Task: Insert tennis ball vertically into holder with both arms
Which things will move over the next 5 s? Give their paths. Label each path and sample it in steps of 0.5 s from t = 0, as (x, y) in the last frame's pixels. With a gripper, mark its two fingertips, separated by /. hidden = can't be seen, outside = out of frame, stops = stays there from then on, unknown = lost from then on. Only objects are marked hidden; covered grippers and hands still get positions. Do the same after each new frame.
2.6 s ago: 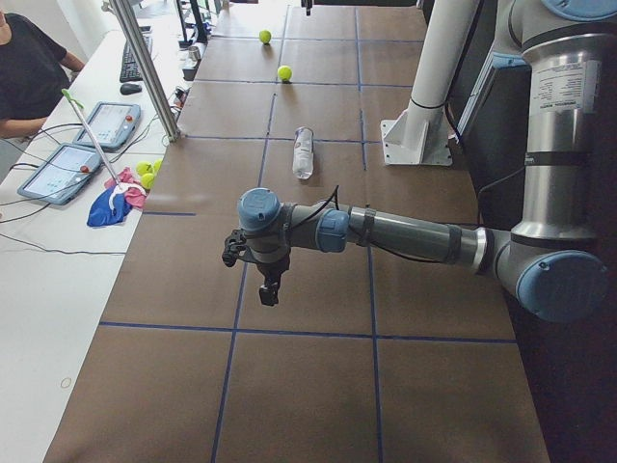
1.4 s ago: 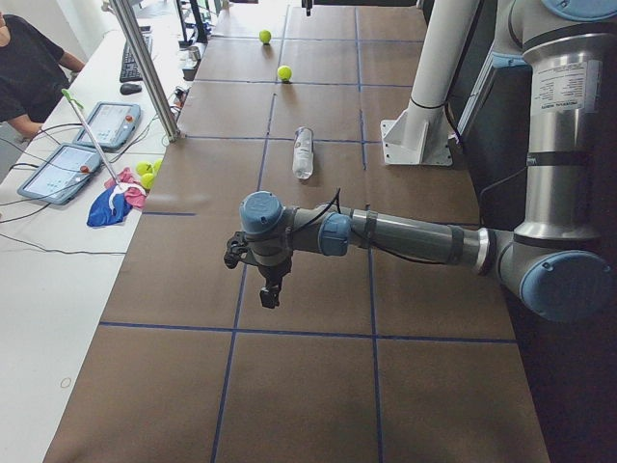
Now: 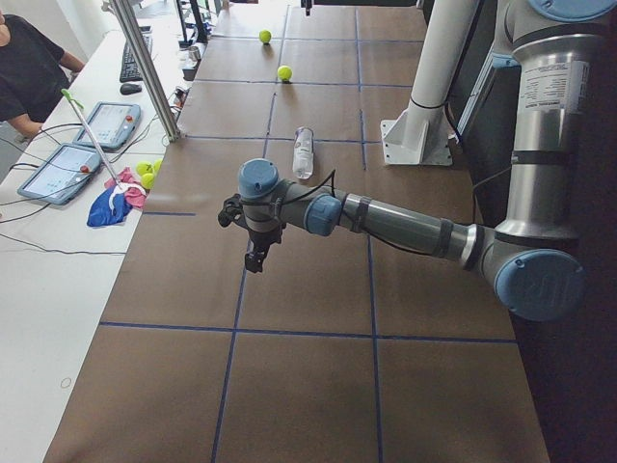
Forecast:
robot's left gripper: (260, 270)/(277, 244) (251, 202)/(273, 185) (270, 155)/(292, 146) (286, 130)/(308, 127) (285, 118)/(307, 119) (293, 120)/(314, 124) (296, 126)/(317, 131) (296, 131)/(317, 136) (297, 135)/(317, 140) (295, 137)/(315, 142) (293, 141)/(312, 146)

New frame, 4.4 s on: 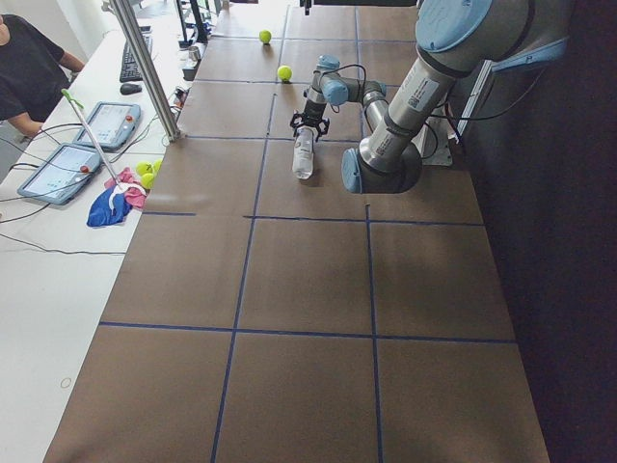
clear tennis ball can: (303, 152) (302, 151) (302, 149) (300, 141) (296, 119) (294, 100) (300, 94) (301, 101) (303, 109) (304, 115) (304, 115)
robot's left gripper: (295, 137)/(315, 142) (293, 140)/(313, 145) (293, 144)/(311, 148) (290, 132)/(305, 136) (279, 102)/(294, 103) (278, 80)/(293, 76) (288, 78)/(302, 72) (289, 92)/(302, 84) (289, 99)/(303, 91) (292, 102)/(306, 94) (293, 102)/(307, 94)
robot's right gripper: (308, 14)/(303, 6) (308, 14)/(303, 6) (308, 14)/(303, 6) (308, 14)/(303, 6) (307, 13)/(301, 5) (301, 15)/(296, 9) (292, 21)/(287, 15) (288, 23)/(283, 18) (284, 39)/(279, 31) (286, 51)/(281, 42) (285, 62)/(280, 52)

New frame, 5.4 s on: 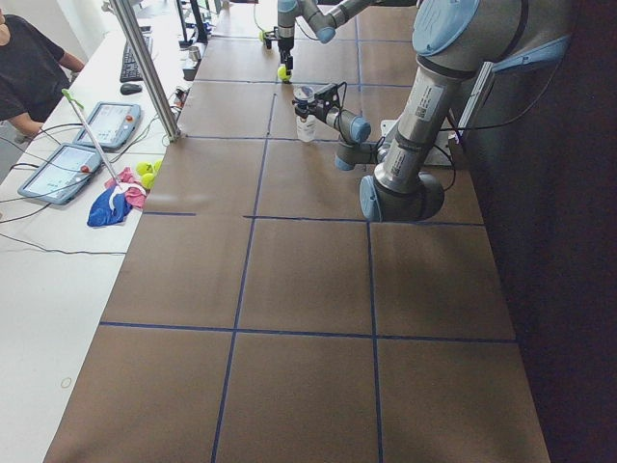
yellow tennis ball: (284, 73) (281, 70) (278, 68) (289, 68) (301, 69) (305, 75) (308, 80) (309, 99) (309, 129) (308, 134) (308, 134)
robot's right gripper: (288, 73)/(283, 62) (288, 80)/(283, 70) (280, 74)/(277, 67) (283, 69)/(282, 64) (298, 72)/(299, 70) (307, 80)/(307, 79) (307, 84)/(308, 82) (308, 86)/(309, 83) (303, 81)/(305, 78) (286, 66)/(287, 59) (280, 42)/(279, 30)

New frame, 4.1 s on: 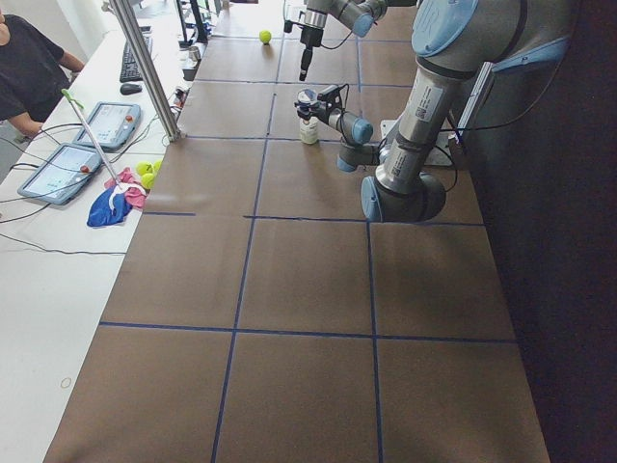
yellow tennis ball: (265, 37) (265, 37) (265, 37) (265, 37) (265, 37) (265, 37) (266, 36) (269, 34) (273, 31) (278, 32) (290, 51)
robot's right gripper: (301, 80)/(302, 76) (284, 62)/(285, 54) (280, 40)/(278, 27) (268, 34)/(267, 21) (265, 33)/(265, 19) (265, 38)/(264, 23) (269, 43)/(267, 29) (266, 40)/(264, 30) (256, 31)/(254, 21) (284, 40)/(284, 33) (310, 63)/(311, 59)

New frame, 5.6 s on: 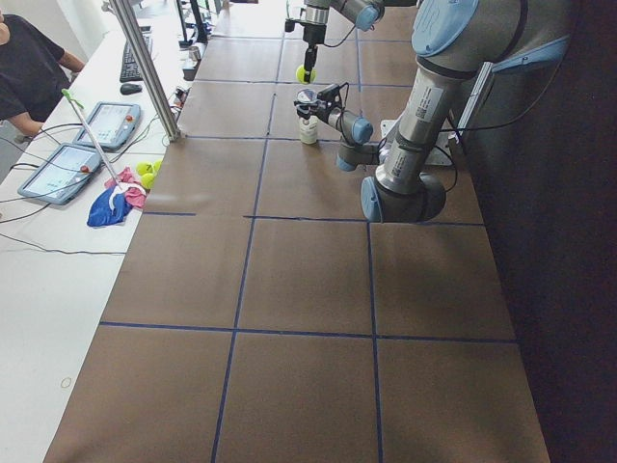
yellow tennis ball: (306, 74) (306, 85) (307, 96) (308, 106) (308, 117) hidden hidden hidden hidden (308, 122) (308, 122)
robot's left gripper: (295, 102)/(310, 94) (296, 102)/(311, 93) (296, 102)/(311, 93) (295, 102)/(311, 92) (296, 93)/(313, 83) (296, 76)/(314, 65) (278, 71)/(296, 59) (246, 101)/(263, 89) (231, 154)/(248, 141) (215, 204)/(230, 187) (209, 257)/(221, 233)
robot's right gripper: (307, 80)/(309, 77) (303, 87)/(306, 83) (304, 88)/(308, 83) (300, 79)/(304, 74) (292, 66)/(296, 62) (283, 57)/(288, 53) (274, 41)/(277, 34) (262, 25)/(262, 16) (260, 10)/(259, 1) (263, 3)/outside (274, 3)/outside

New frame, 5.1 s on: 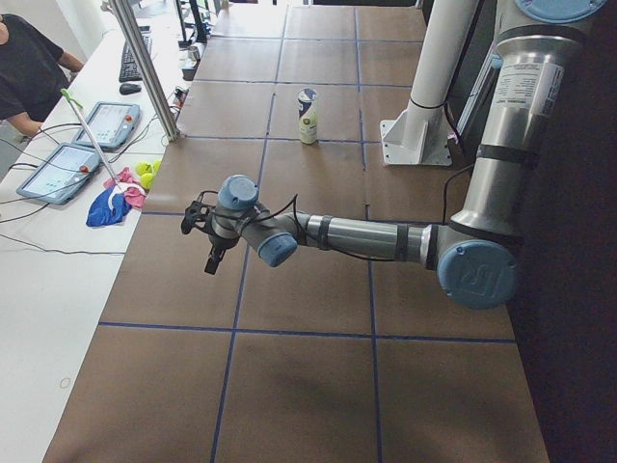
robot's left gripper: (212, 271)/(223, 244) (233, 325)/(239, 290) (249, 337)/(252, 301) (257, 326)/(260, 291) (262, 327)/(269, 293) (275, 335)/(280, 301) (279, 334)/(284, 299) (279, 328)/(285, 293) stops
robot's right gripper: (276, 3)/outside (291, 2)/outside (302, 6)/outside (303, 6)/outside (305, 5)/outside (310, 6)/outside stops

